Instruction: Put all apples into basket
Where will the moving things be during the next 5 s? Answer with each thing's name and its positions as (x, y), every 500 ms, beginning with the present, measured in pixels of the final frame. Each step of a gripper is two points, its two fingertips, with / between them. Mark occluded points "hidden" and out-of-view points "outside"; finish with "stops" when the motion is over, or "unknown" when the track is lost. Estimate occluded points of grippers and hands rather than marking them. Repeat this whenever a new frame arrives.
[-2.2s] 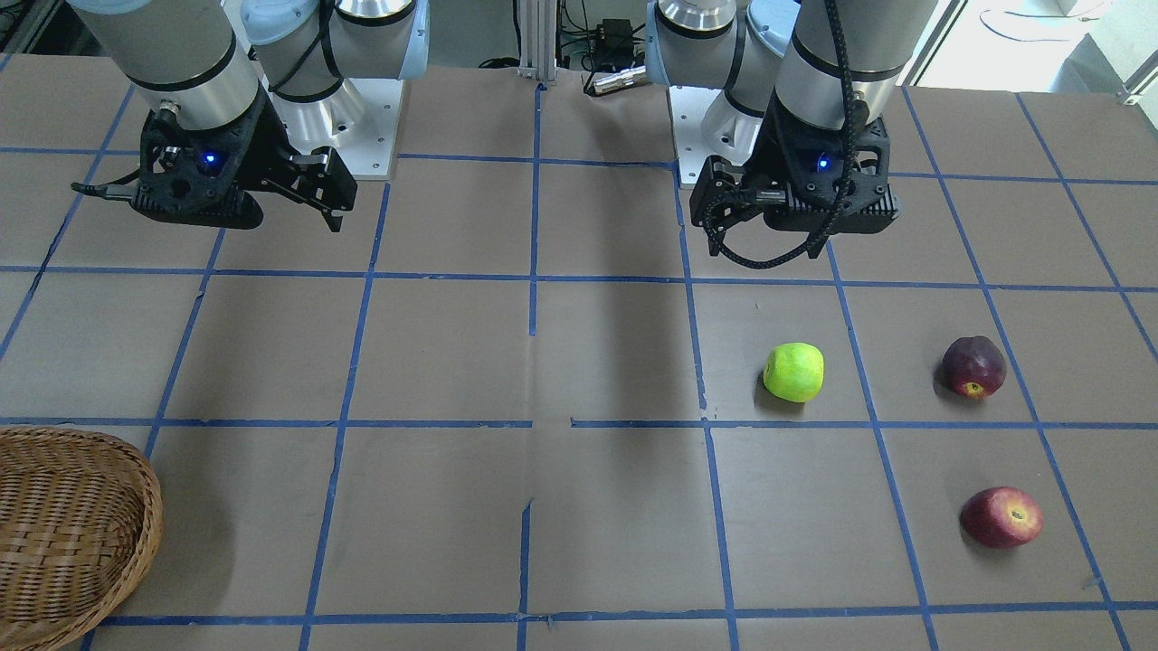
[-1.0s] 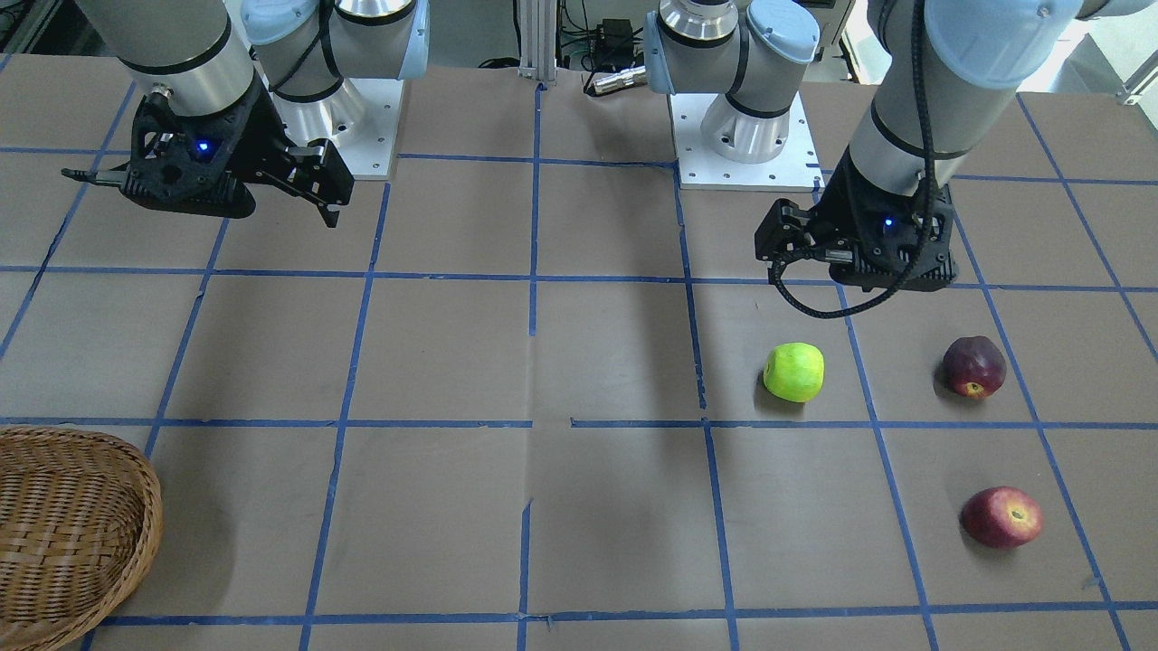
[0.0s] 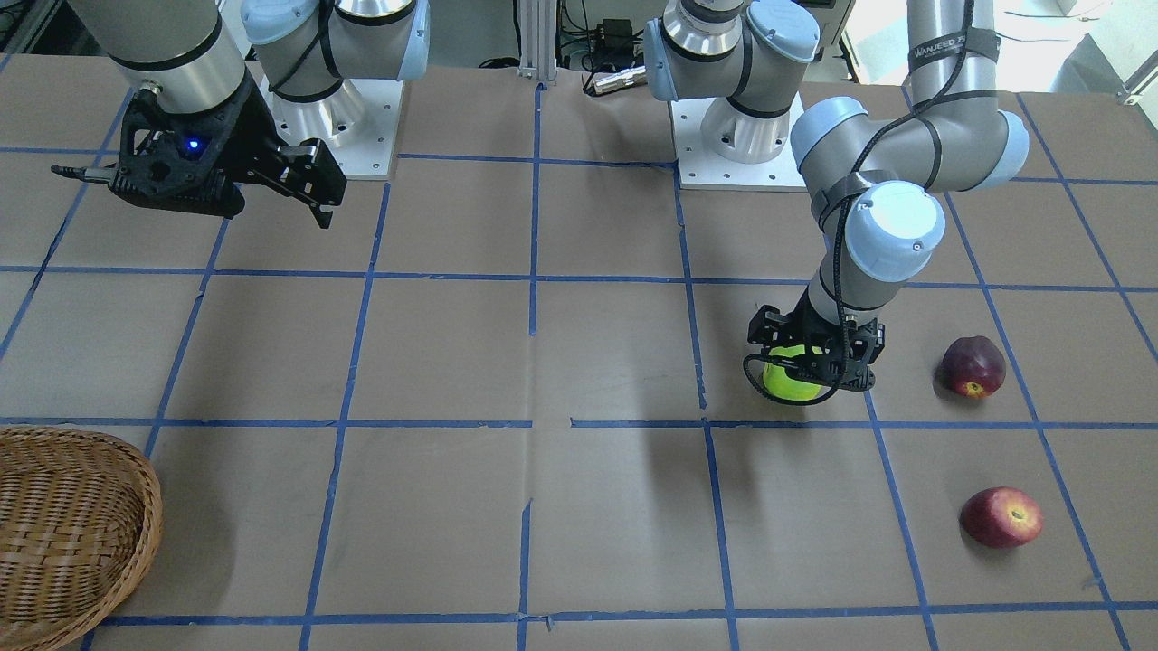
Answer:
green apple: (793, 373) (774, 380) (756, 388) (701, 399) (609, 413) (541, 422) (540, 420) (540, 417) (539, 416) (535, 417) (525, 420)
robot's left gripper: (830, 363)/(765, 351) (822, 371)/(760, 358) (808, 378)/(761, 374) (694, 384)/(651, 398) (567, 393)/(528, 418) (571, 397)/(517, 427) (703, 399)/(642, 420) (902, 389)/(828, 381) (1012, 375)/(946, 348) (1012, 379)/(953, 346) (988, 385)/(934, 353)
robot's right gripper: (325, 221)/(239, 212) (322, 225)/(236, 215) (322, 225)/(237, 215) (321, 226)/(235, 217) (295, 254)/(209, 243) (296, 293)/(214, 281) (381, 334)/(299, 333) (502, 351)/(428, 365) (549, 370)/(483, 393) (566, 381)/(504, 408) (568, 389)/(510, 418)

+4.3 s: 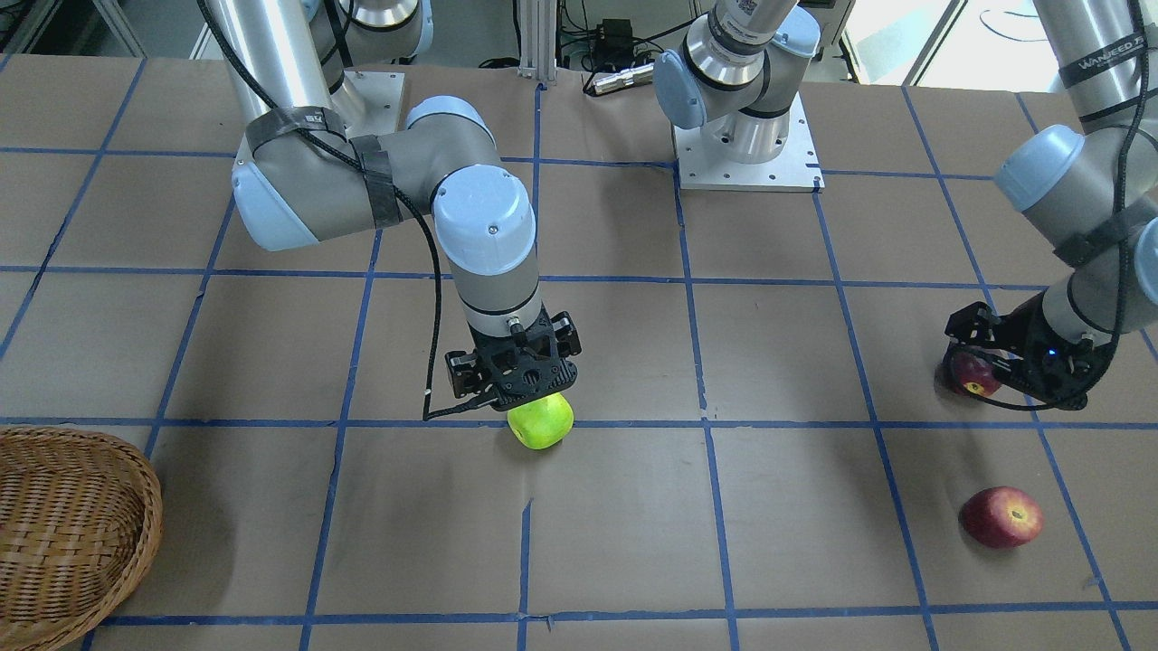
green apple: (539, 416) (529, 419) (519, 422) (509, 425) hidden hidden hidden hidden hidden hidden hidden
dark purple apple: (972, 367) (956, 370) (941, 373) (925, 376) (798, 383) (663, 390) (549, 397) (546, 401) (542, 405) stops
robot's left gripper: (1019, 375)/(958, 343) (994, 384)/(939, 351) (985, 385)/(937, 360) (952, 386)/(900, 373) (795, 398)/(742, 391) (627, 399)/(572, 400) (571, 400)/(519, 407) (569, 405)/(505, 414) (665, 419)/(599, 429) (863, 440)/(795, 439) (1027, 491)/(947, 470)
robot's right gripper: (559, 376)/(496, 401) (569, 387)/(510, 415) (567, 404)/(510, 432) (538, 417)/(491, 437) (363, 452)/(305, 460) (83, 473)/(14, 469) outside outside outside (86, 465)/outside (405, 425)/(324, 430)

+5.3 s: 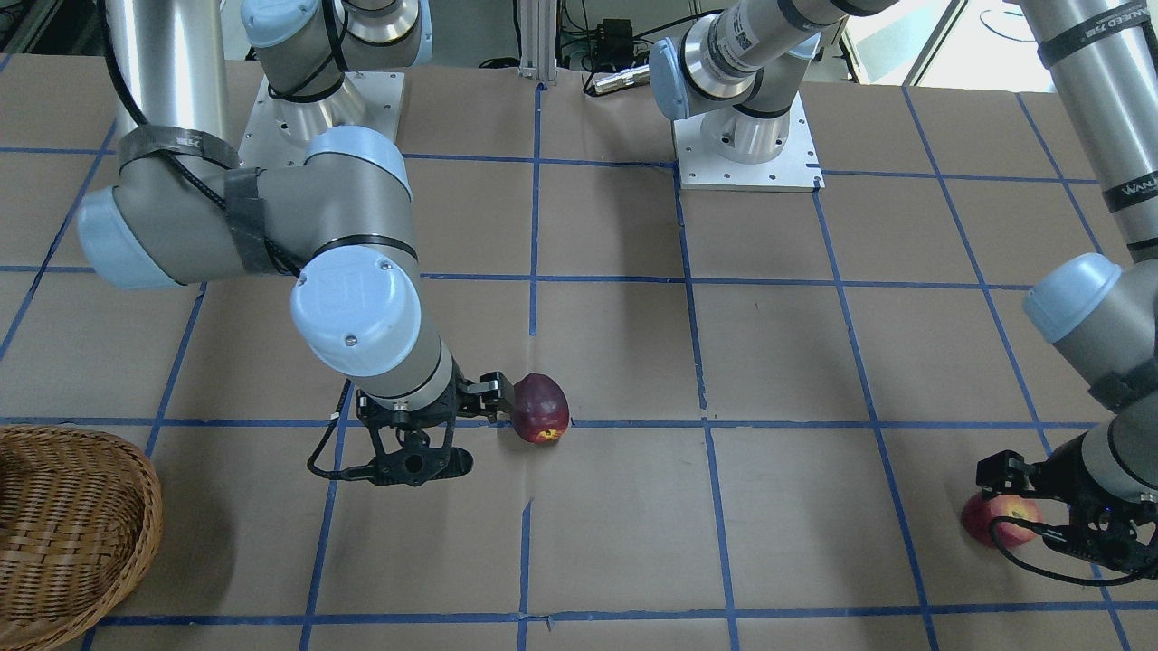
dark purple apple: (539, 409) (539, 409) (539, 409) (526, 416) (474, 431) (215, 457) (53, 486) (17, 517) hidden hidden hidden
red apple: (1001, 517) (1001, 517) (1001, 517) (990, 510) (955, 492) (814, 443) (679, 414) (552, 410) (523, 409) stops
robot's left gripper: (1065, 514)/(984, 490) (1062, 519)/(987, 493) (1044, 519)/(973, 493) (1030, 519)/(969, 496) (989, 490)/(934, 476) (860, 423)/(808, 425) (676, 403)/(624, 417) (559, 390)/(509, 406) (567, 383)/(503, 404) (625, 340)/(551, 351) (711, 273)/(628, 262)
robot's right gripper: (484, 413)/(409, 422) (563, 386)/(495, 401) (580, 401)/(516, 416) (556, 409)/(498, 422) (513, 432)/(457, 439) (254, 472)/(185, 465) (61, 498)/outside (17, 525)/outside (22, 509)/outside (179, 458)/(93, 455) (406, 430)/(330, 420)

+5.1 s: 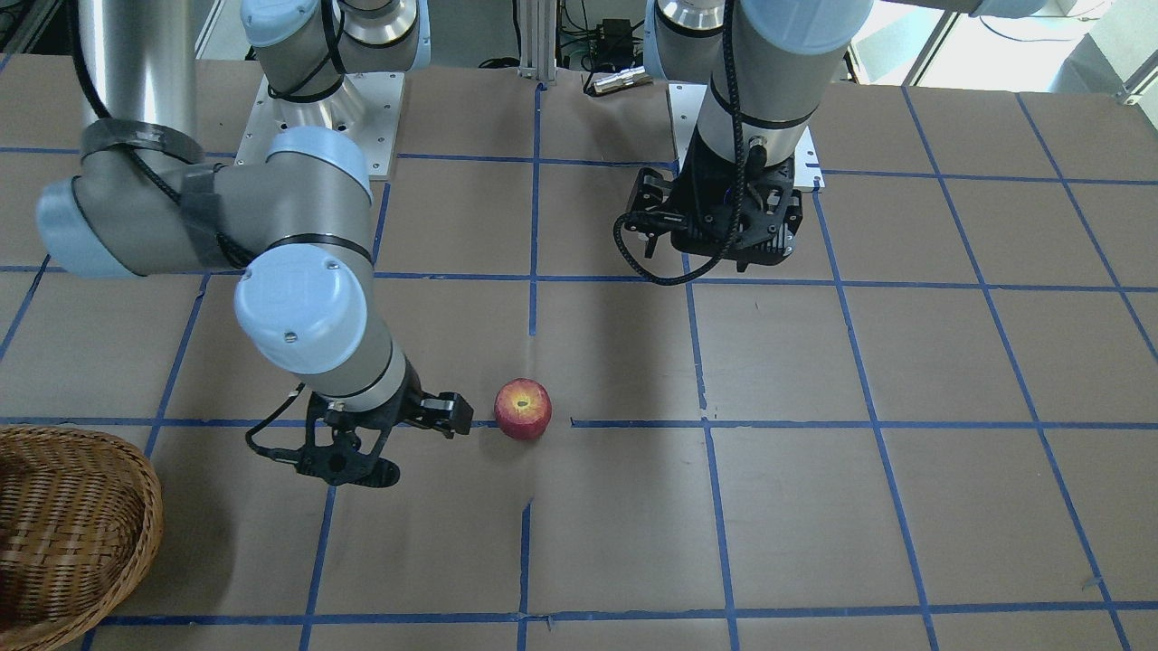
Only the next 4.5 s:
red apple: (523, 409) (521, 412) (519, 416) (440, 424) (284, 436) (128, 448) (80, 501) (47, 536) stops
robot's left gripper: (734, 268)/(650, 255) (773, 277)/(687, 266) (801, 271)/(713, 264) (804, 270)/(715, 262) (801, 271)/(712, 263) (803, 269)/(713, 260) (807, 268)/(717, 260) (818, 265)/(731, 259) stops
robot's right gripper: (446, 427)/(373, 414) (537, 419)/(473, 402) (550, 413)/(490, 396) (527, 423)/(478, 409) (353, 429)/(297, 416) (122, 466)/(54, 459) (77, 513)/(9, 510) (56, 475)/outside (168, 333)/(76, 330) (312, 249)/(228, 238)

